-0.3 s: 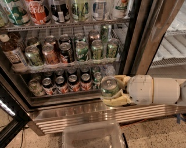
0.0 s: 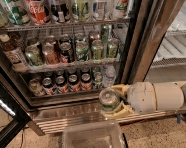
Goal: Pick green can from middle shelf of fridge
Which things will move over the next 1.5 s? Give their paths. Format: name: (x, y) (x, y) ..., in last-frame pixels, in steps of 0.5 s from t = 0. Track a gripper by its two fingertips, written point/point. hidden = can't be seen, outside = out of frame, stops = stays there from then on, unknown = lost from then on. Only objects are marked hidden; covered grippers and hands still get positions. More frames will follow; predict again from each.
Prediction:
green soda can: (109, 100) (104, 110) (98, 109) (94, 104)
robot gripper: (102, 90)/(102, 114) (95, 99)/(96, 125) (87, 97)/(89, 125) (81, 93)/(83, 122)

